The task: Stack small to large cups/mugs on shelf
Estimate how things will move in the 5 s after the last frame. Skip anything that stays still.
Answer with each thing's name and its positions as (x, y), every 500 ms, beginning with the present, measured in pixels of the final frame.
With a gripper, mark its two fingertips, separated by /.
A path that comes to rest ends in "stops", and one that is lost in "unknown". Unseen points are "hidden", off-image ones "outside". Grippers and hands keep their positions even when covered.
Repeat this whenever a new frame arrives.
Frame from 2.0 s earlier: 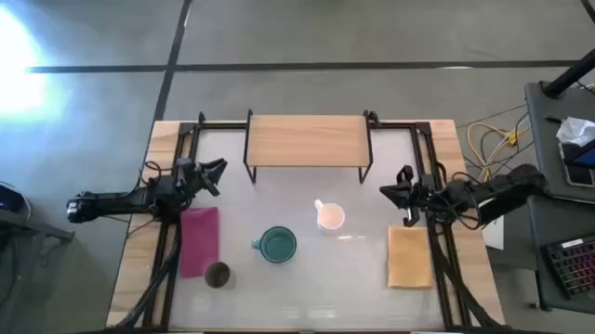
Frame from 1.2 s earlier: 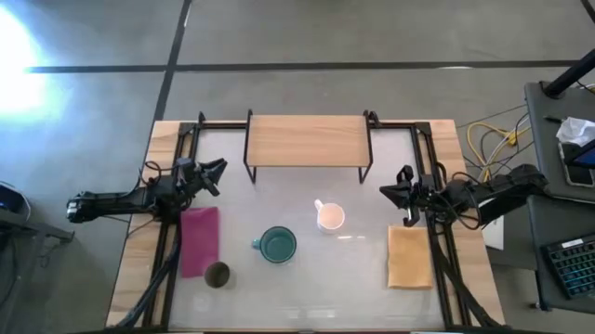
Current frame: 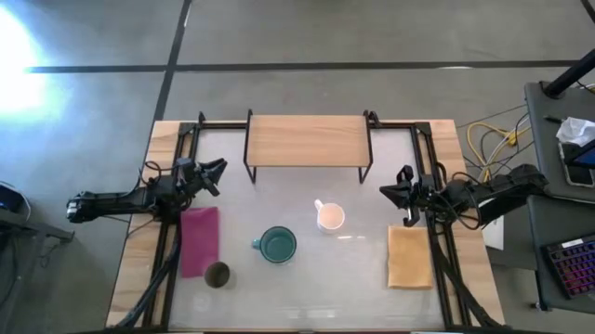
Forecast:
robot's right gripper: (380, 189)/(380, 189) (380, 188)/(380, 188) (387, 180)/(387, 180) (393, 165)/(393, 165) (394, 156)/(394, 156) (393, 157)/(393, 157) (389, 160)/(389, 160) (387, 156)/(387, 156) (371, 156)/(371, 156) (344, 155)/(345, 153) (339, 177)/(346, 172)

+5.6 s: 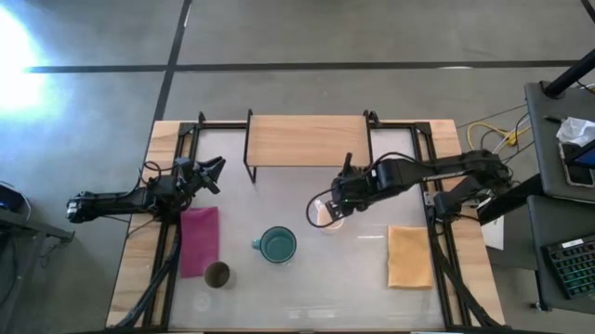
white mug: (330, 217) (330, 217) (330, 217) (329, 216) (327, 211) (328, 182) (346, 141) stops
robot's right gripper: (340, 209)/(349, 205) (339, 216)/(347, 213) (339, 215)/(347, 212) (339, 214)/(344, 212) (335, 210)/(335, 209) (344, 174)/(344, 174) (361, 136)/(361, 136) (359, 132)/(360, 132) (362, 135)/(362, 135) (361, 136)/(361, 136) (357, 136)/(364, 136)

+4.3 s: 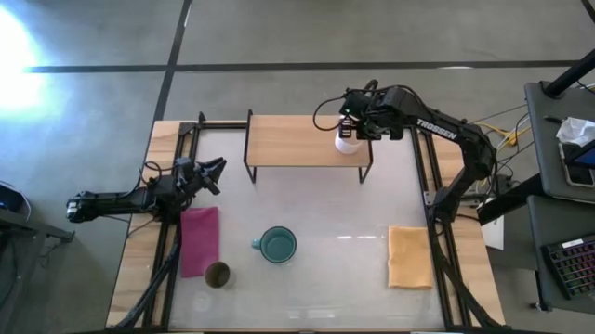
teal mug: (277, 245) (277, 245) (277, 245) (277, 245) (277, 245) (277, 245) (277, 245) (277, 245) (277, 245) (277, 240) (279, 216)
robot's left gripper: (223, 160)/(226, 161) (223, 159)/(226, 161) (223, 159)/(226, 161) (210, 145)/(212, 147) (217, 154)/(216, 156) (236, 181)/(236, 184) (239, 199)/(239, 202) stops
robot's right gripper: (361, 136)/(362, 136) (358, 136)/(363, 136) (356, 131)/(364, 130) (348, 116)/(355, 114) (312, 142)/(316, 138) (310, 202)/(315, 198) (294, 229)/(300, 226) (290, 232)/(295, 229) (290, 233)/(296, 230) (290, 231)/(290, 231) (295, 205)/(296, 205)

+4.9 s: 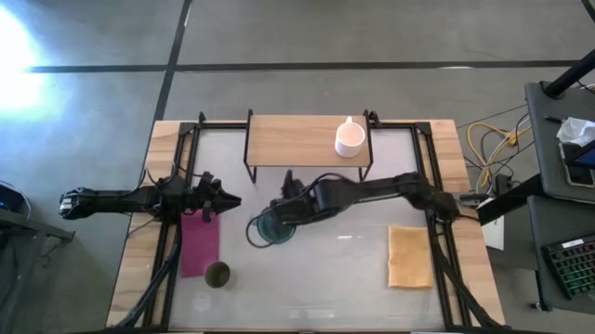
teal mug: (275, 225) (294, 178) (309, 147) (311, 144) (310, 142) (311, 144) stops
robot's right gripper: (291, 213)/(292, 213) (320, 163)/(320, 163) (326, 145)/(327, 145) (328, 141)/(329, 141) (326, 140)/(327, 140) (323, 146)/(328, 146) (321, 149)/(327, 149) (322, 149)/(329, 148) (324, 146)/(331, 145) (322, 160)/(328, 159) (321, 166)/(321, 166)

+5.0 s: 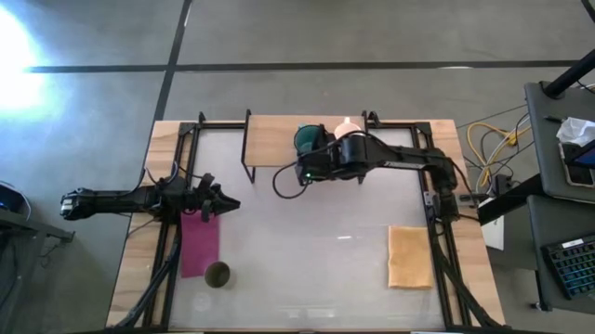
robot's left gripper: (240, 204)/(240, 206) (241, 201)/(240, 203) (240, 200)/(240, 202) (241, 200)/(240, 202) (240, 200)/(240, 202) (240, 199)/(240, 201) (240, 191)/(240, 193) (241, 189)/(241, 191) (237, 175)/(239, 176) (243, 168)/(244, 170) (263, 157)/(264, 159)
robot's right gripper: (321, 166)/(321, 166) (316, 163)/(316, 163) (311, 157)/(311, 157) (307, 158)/(307, 158) (283, 135)/(283, 135) (291, 112)/(291, 112) (291, 119)/(291, 119) (303, 116)/(303, 116) (311, 105)/(311, 105) (328, 103)/(328, 103) (324, 146)/(324, 146)

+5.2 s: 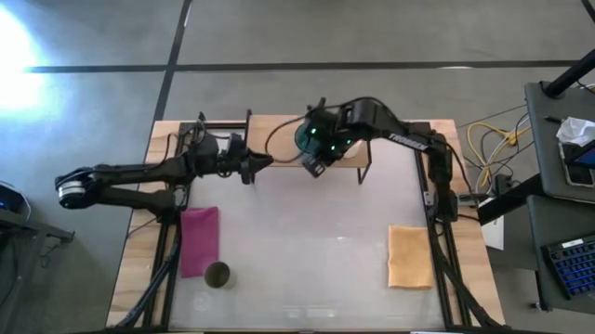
robot's left gripper: (271, 155)/(272, 157) (277, 155)/(278, 158) (263, 157)/(262, 160) (255, 156)/(255, 159) (227, 169)/(228, 173) (203, 192)/(203, 195) (211, 213)/(211, 217) (207, 246)/(207, 250) (213, 264)/(214, 268) stops
robot's right gripper: (320, 160)/(320, 160) (317, 161)/(317, 161) (318, 156)/(318, 156) (315, 154)/(315, 154) (314, 157)/(314, 156) (315, 164)/(320, 159) (320, 158)/(327, 150) stops

